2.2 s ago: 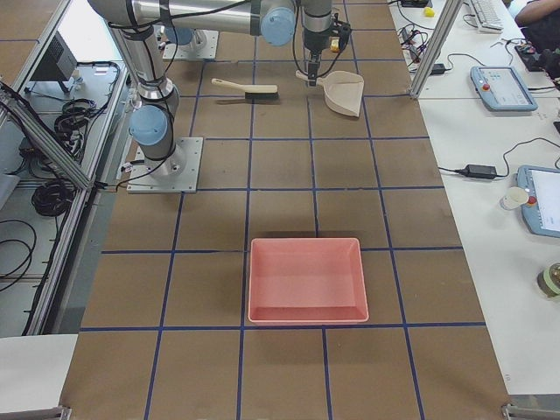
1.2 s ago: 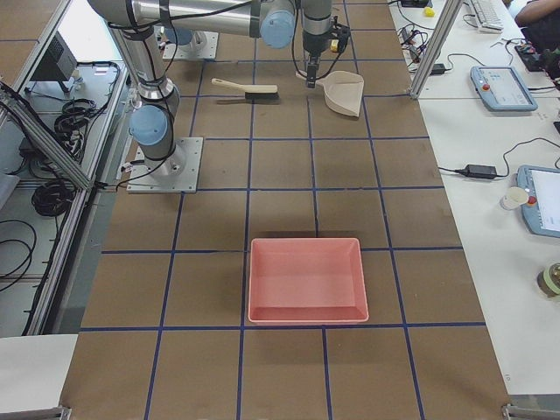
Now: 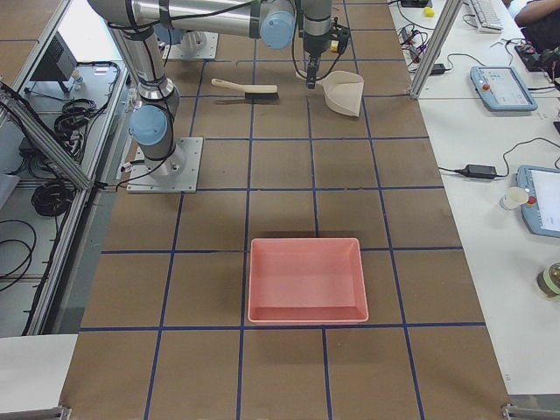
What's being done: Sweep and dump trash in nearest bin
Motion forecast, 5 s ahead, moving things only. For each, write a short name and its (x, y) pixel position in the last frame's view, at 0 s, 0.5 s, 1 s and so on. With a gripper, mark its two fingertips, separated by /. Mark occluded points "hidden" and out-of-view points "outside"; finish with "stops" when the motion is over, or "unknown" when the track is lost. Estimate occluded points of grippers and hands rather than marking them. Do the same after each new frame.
beige dustpan: (340, 91) (340, 91) (340, 91) (340, 91) (342, 88) (345, 83) (348, 79) (346, 51) (343, 25) (336, 19) (329, 12)
robot's left gripper: (302, 30)/(302, 42) (304, 52)/(302, 64) (306, 65)/(304, 77) (305, 72)/(302, 84) (305, 76)/(302, 85) (305, 77)/(304, 81) (312, 63)/(311, 67) (316, 30)/(313, 34) (310, 4)/(307, 8) outside outside
robot's right gripper: (316, 69)/(312, 87) (316, 70)/(312, 88) (316, 70)/(312, 88) (316, 71)/(312, 88) (316, 71)/(312, 88) (316, 71)/(312, 88) (314, 68)/(311, 86) (305, 71)/(301, 88) (287, 65)/(283, 80) (262, 59)/(260, 75) (247, 62)/(245, 78)

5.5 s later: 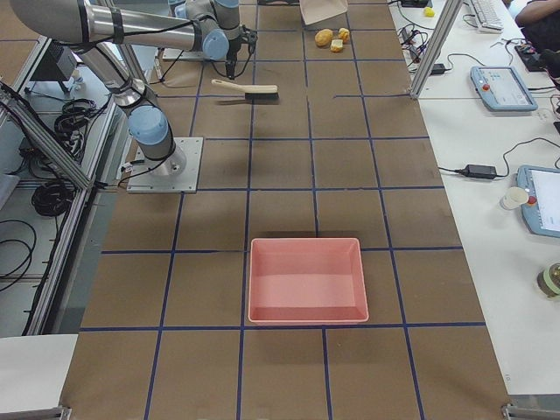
beige dustpan: (323, 6) (324, 9) (324, 12) (324, 14) (324, 17) (324, 18) stops
robot's right gripper: (236, 63)/(233, 80) (237, 63)/(234, 80) (239, 65)/(236, 82) (238, 68)/(235, 83) (239, 71)/(235, 86) (238, 74)/(233, 89) (234, 80)/(229, 94) (231, 81)/(227, 95) (231, 82)/(227, 95) (231, 84)/(228, 94) (231, 84)/(230, 88)

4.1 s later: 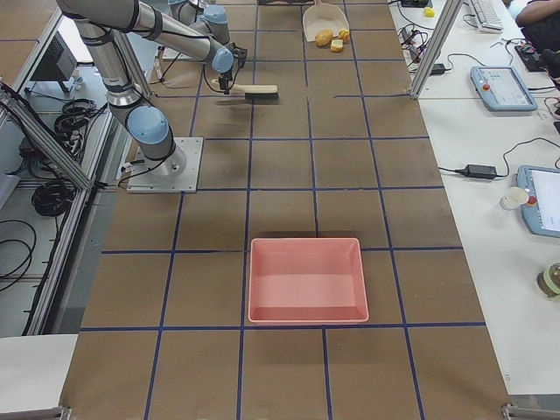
beige hand brush with black bristles: (252, 89) (254, 87) (255, 85) (262, 81) (283, 68) (301, 58) (312, 52) (324, 47) (330, 44) (333, 42) (336, 46)
robot's right gripper: (231, 82)/(227, 95) (231, 84)/(228, 94) (232, 84)/(231, 88) (236, 79)/(235, 83) (256, 65)/(255, 69) (282, 52)/(281, 56) (297, 45)/(296, 49) (305, 43)/(304, 47) (310, 40)/(309, 44) (314, 39)/(313, 43) (316, 42)/(316, 46)

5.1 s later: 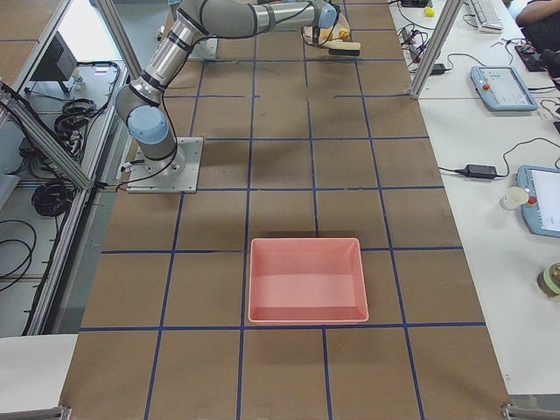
beige hand brush with black bristles: (337, 46) (334, 46) (332, 45) (327, 40) (321, 34) (316, 27) (314, 20) (318, 27) (322, 34) (326, 39) (329, 39)
yellow-brown potato: (324, 38) (324, 38) (324, 38) (322, 34) (320, 29) (317, 26) stops
small yellow chunk: (337, 45) (337, 45) (337, 45) hidden hidden hidden (326, 33) stops
robot's right gripper: (316, 43)/(316, 47) (314, 43)/(314, 46) (312, 43)/(312, 46) (309, 41)/(308, 45) (303, 36)/(303, 40) (297, 25)/(296, 29) (294, 17)/(293, 21) (307, 25)/(306, 29) (309, 37)/(309, 41) stops

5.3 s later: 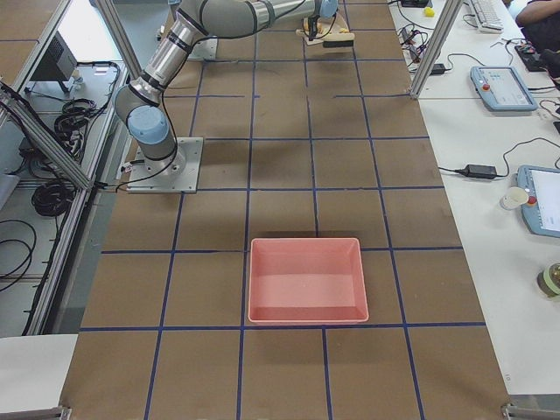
beige hand brush with black bristles: (331, 39) (332, 39) (333, 39) (334, 38) (334, 36) (331, 29) (327, 22) (338, 31) (349, 41) (356, 51) (352, 61)
robot's right gripper: (311, 38)/(311, 42) (312, 41)/(313, 44) (312, 40)/(313, 43) (314, 41)/(315, 45) (312, 36)/(313, 40) (305, 31)/(306, 35) (304, 24)/(305, 28) (315, 28)/(316, 33) (328, 37)/(328, 41) (335, 54)/(335, 58) (330, 58)/(330, 62)

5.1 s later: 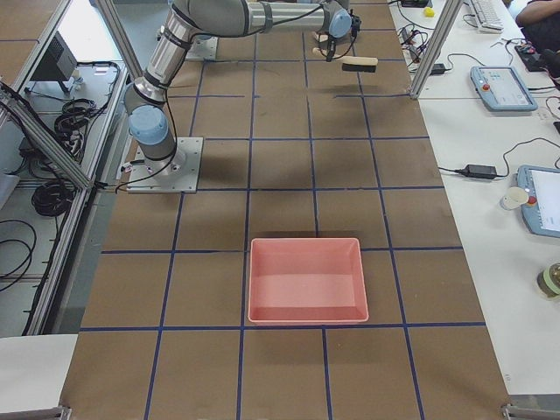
beige dustpan: (330, 22) (325, 12) (321, 3) hidden hidden hidden hidden hidden hidden hidden hidden
beige hand brush with black bristles: (352, 62) (332, 61) (313, 59) (298, 65) (285, 74) (272, 81) stops
robot's left gripper: (316, 3)/(311, 4) outside outside outside outside outside outside outside outside outside outside
robot's right gripper: (329, 57)/(329, 61) (313, 53)/(313, 57) (286, 55)/(286, 59) (266, 67)/(266, 71) (256, 73)/(256, 77) (249, 78)/(249, 82) (244, 85)/(244, 89) stops

